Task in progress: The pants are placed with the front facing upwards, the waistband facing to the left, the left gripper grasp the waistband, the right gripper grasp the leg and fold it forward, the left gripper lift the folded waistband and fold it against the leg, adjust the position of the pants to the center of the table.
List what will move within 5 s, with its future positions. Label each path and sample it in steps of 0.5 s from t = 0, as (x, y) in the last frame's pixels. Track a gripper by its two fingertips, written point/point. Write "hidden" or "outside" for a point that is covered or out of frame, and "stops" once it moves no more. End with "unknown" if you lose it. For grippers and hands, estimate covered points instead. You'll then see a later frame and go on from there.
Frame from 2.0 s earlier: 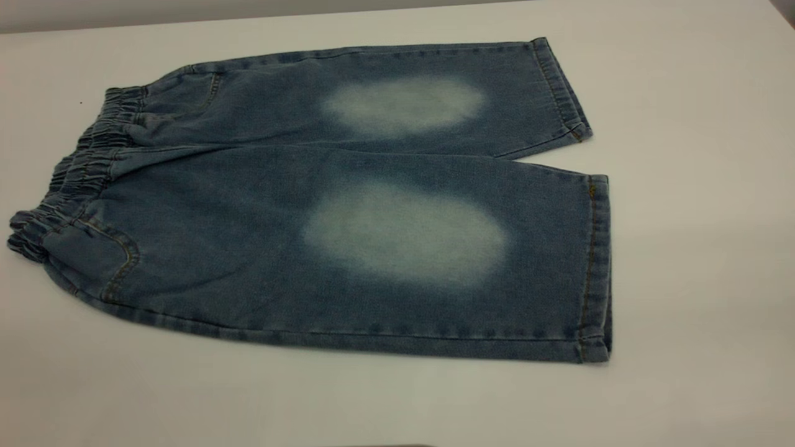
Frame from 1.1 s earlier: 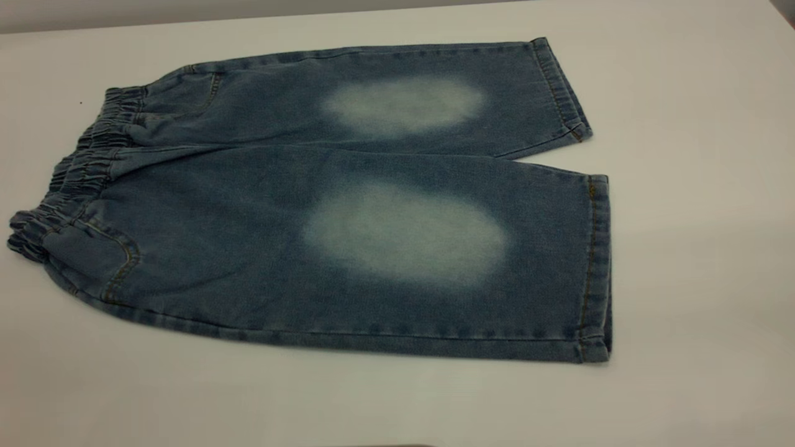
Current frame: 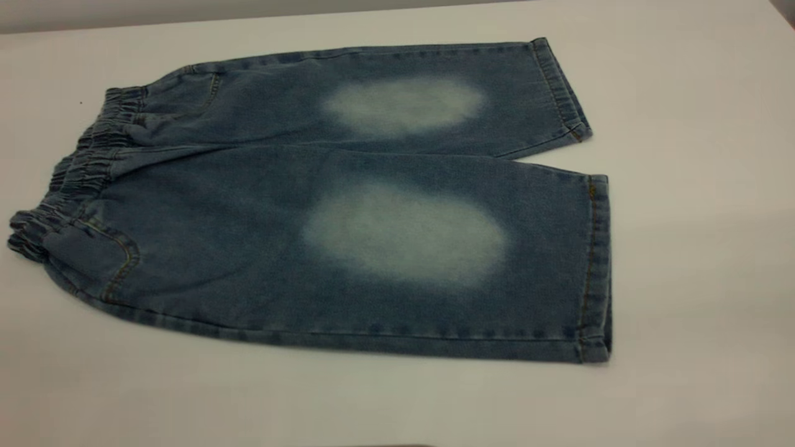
left gripper: outside outside outside (11, 196)/(0, 223) (67, 220)/(0, 243) (73, 240)/(27, 257) (63, 229)/(38, 236) (49, 193)/(32, 199) stops
right gripper: outside outside (729, 122)/(794, 147) (653, 113)/(716, 138) (647, 107)/(711, 132) (641, 120)/(703, 146) (619, 203)/(678, 236) (588, 332)/(645, 372) (553, 352)/(608, 396) (515, 335)/(563, 374) (512, 318)/(541, 343)

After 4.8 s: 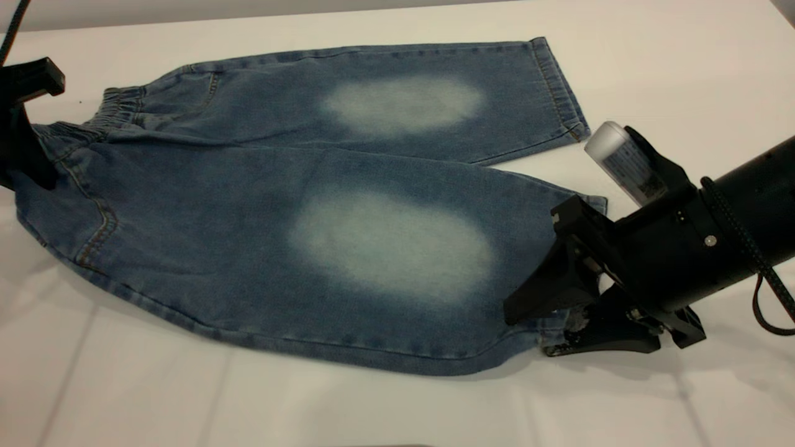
blue denim pants: (330, 205) (330, 207) (333, 164) (335, 122) (329, 108) (321, 103) (320, 102) (319, 101) (318, 98) stops
left gripper: (52, 186)/(36, 191) (52, 194)/(37, 199) (68, 137)/(53, 145) (84, 80)/(69, 90) (104, 63)/(90, 74) (124, 55)/(112, 68) (134, 64)/(122, 77) (141, 48)/(121, 85) (144, 36)/(129, 81) (146, 7)/(159, 49) (113, 34)/(101, 73)
right gripper: (507, 312)/(545, 346) (519, 322)/(534, 333) (523, 176)/(535, 185) (526, 29)/(535, 37) (518, 4)/(527, 14) (508, 9)/(516, 21) (512, 16)/(520, 30) (518, 16)/(525, 43) (517, 8)/(526, 52) (504, 1)/(515, 49) (493, 0)/(504, 44)

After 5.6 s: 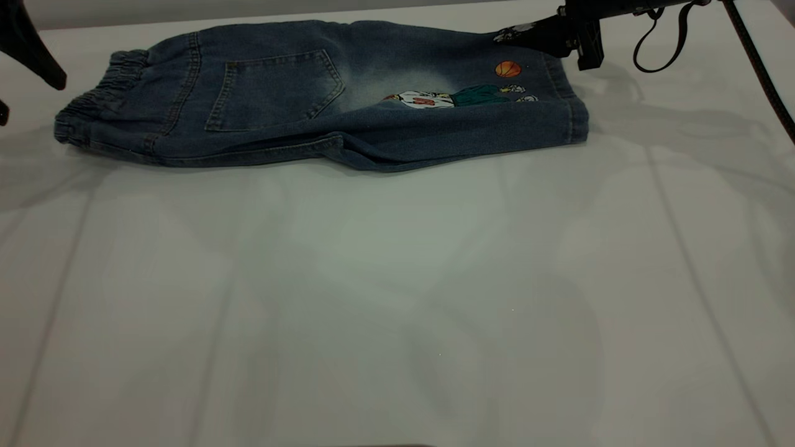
blue denim pants: (318, 94) (318, 94) (318, 94) (318, 94) (332, 97) (353, 99) (372, 106) (385, 109) (405, 113) (421, 116) (429, 121)
left gripper: (62, 84)/(4, 120) (82, 119)/(26, 160) (122, 117)/(75, 159) (125, 110)/(90, 151) (120, 107)/(96, 122) (129, 23)/(109, 31) outside outside outside outside outside
right gripper: (482, 0)/(492, 37) (482, 0)/(492, 37) (482, 0)/(492, 37) (482, 0)/(492, 38) (387, 0)/(422, 37) (328, 62)/(376, 81) (300, 118)/(362, 127) (356, 120)/(406, 130) (387, 89)/(434, 100) outside outside

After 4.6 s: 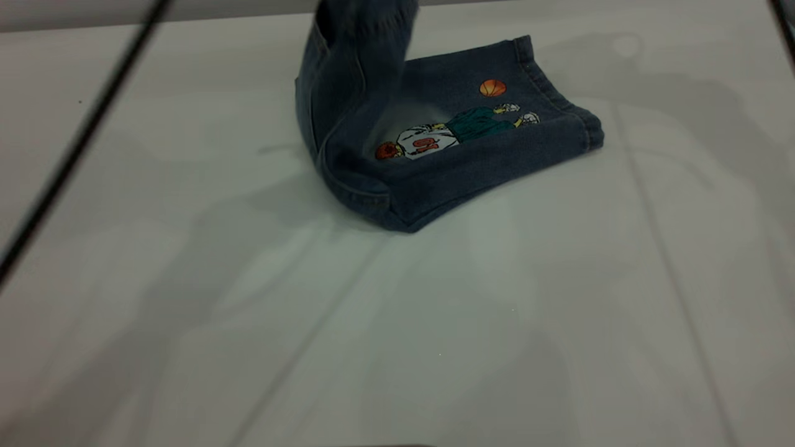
blue denim pants: (424, 117) (430, 122) (437, 127) (442, 132) (442, 132) (442, 132) (442, 144) (421, 154) stops
right gripper: outside outside outside outside outside (452, 138)/(499, 114) (452, 154)/(499, 135) (415, 171)/(479, 165) outside outside outside

